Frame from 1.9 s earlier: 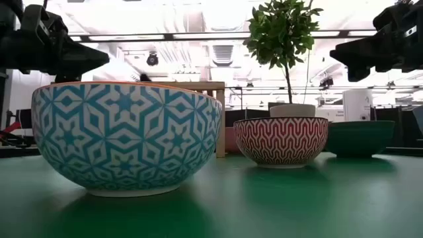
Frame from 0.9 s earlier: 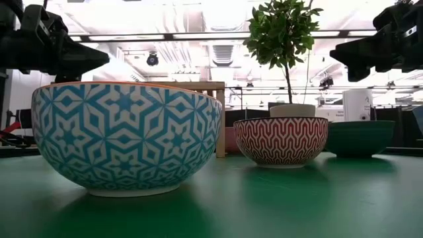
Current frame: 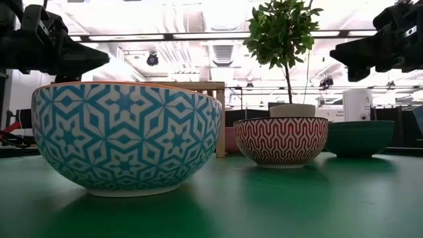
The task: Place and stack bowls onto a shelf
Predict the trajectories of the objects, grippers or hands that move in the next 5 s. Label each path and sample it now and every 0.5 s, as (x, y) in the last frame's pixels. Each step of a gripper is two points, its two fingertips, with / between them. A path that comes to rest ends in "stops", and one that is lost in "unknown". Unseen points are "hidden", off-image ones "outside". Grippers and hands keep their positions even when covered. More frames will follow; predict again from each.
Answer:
robot's left gripper: (107, 59)/(106, 57) (107, 59)/(106, 57) (107, 59)/(106, 57) (107, 57)/(106, 55) (106, 42)/(105, 39) (105, 33)/(104, 30) (103, 28)/(102, 25) (99, 17)/(97, 13) outside outside outside
robot's right gripper: (334, 61)/(330, 64) (334, 61)/(330, 64) (334, 61)/(330, 64) (334, 58)/(330, 63) (333, 45)/(329, 51) (337, 14)/(332, 20) (324, 8)/(320, 13) outside/(292, 5) (266, 31)/(262, 39) (254, 74)/(253, 75) (249, 104)/(249, 103)

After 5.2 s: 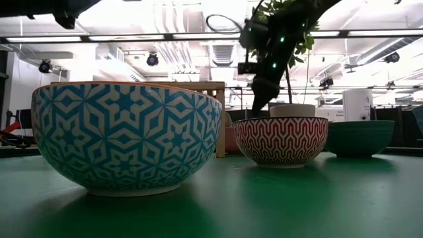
pink bowl: (243, 140) (243, 140) (243, 140) (246, 135) (248, 108) (239, 50) (214, 19) (177, 39) (164, 56) (162, 63) (159, 69)
robot's right gripper: (252, 115)/(252, 114) (243, 114)/(243, 113) (244, 132)/(243, 130) (244, 131)/(244, 131) (251, 96)/(251, 96) (252, 30)/(252, 30) (208, 2)/(208, 2) (170, 37)/(170, 37) (159, 53)/(159, 53) (160, 56)/(160, 55) (162, 49)/(163, 48)

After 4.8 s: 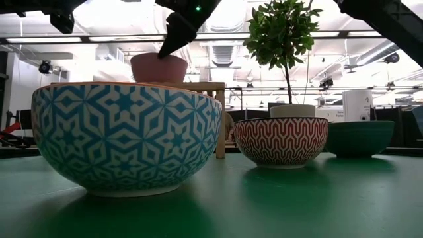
pink bowl: (159, 69) (159, 69) (158, 69) (156, 70) (154, 71) (155, 71) (155, 71) (155, 71) (155, 71) (144, 70) (124, 68)
robot's left gripper: outside outside outside outside outside (108, 5)/(106, 2) (124, 1)/outside (134, 23)/(136, 24) (150, 52)/(148, 54) (146, 63)/(145, 64) (117, 60)/(117, 60)
robot's right gripper: (160, 56)/(161, 55) (179, 34)/(180, 34) (187, 65)/(187, 65) (164, 63)/(164, 63) (186, 74)/(186, 74) (220, 64)/(220, 64) (238, 58)/(238, 58) (239, 57)/(239, 57) (239, 60)/(239, 60) (242, 65)/(242, 65) (243, 66)/(243, 66)

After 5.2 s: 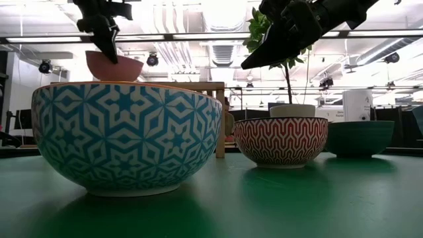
robot's left gripper: (117, 62)/(117, 62) (121, 61)/(121, 62) (117, 50)/(118, 50) (121, 24)/(121, 17) outside (107, 5)/outside (106, 16)/outside (108, 18)/(94, 3) (120, 28)/(112, 18) stops
robot's right gripper: (243, 66)/(243, 66) (243, 66)/(243, 66) (243, 65)/(243, 65) (237, 52)/(237, 52) (241, 45)/(241, 45) (258, 52)/(258, 52) (260, 61)/(261, 63) (251, 53)/(253, 57) (250, 71)/(254, 76) (261, 115)/(266, 116) (267, 138)/(272, 137)

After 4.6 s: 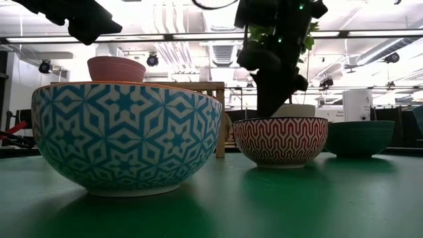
dark blue patterned bowl: hidden hidden hidden hidden (255, 32) (208, 33) (193, 58) (188, 63) (182, 68) (180, 70) (178, 72)
robot's left gripper: (119, 28)/(112, 18) (119, 29)/(111, 19) (119, 28)/(112, 18) (120, 28)/(113, 19) (121, 13)/(113, 3) (120, 8)/outside stops
robot's right gripper: (261, 120)/(266, 120) (268, 139)/(272, 138) (276, 133)/(276, 133) (268, 95)/(268, 95) (248, 7)/(248, 7) (199, 30)/(199, 30) (185, 50)/(185, 50) (180, 54)/(180, 54) (177, 65)/(177, 65) (178, 69)/(180, 68) (175, 60)/(178, 60)

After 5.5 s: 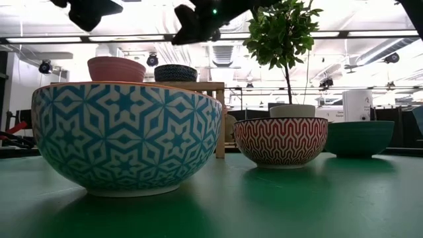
orange bowl: hidden hidden hidden hidden hidden hidden hidden hidden (167, 27) (171, 22) (174, 46)
robot's left gripper: (121, 8)/outside (124, 16)/(118, 4) (126, 29)/(120, 16) (131, 34)/(124, 21) (137, 56)/(127, 43) (146, 107)/(135, 105) (140, 137)/(133, 141) (139, 104)/(138, 104) outside (170, 14)/(170, 14) (170, 40)/(170, 40)
robot's right gripper: (172, 39)/(175, 39) (183, 23)/(185, 22) (194, 9)/(194, 9) (234, 0)/(234, 0) (272, 7)/(272, 7) outside outside outside outside outside (285, 2)/(285, 2)

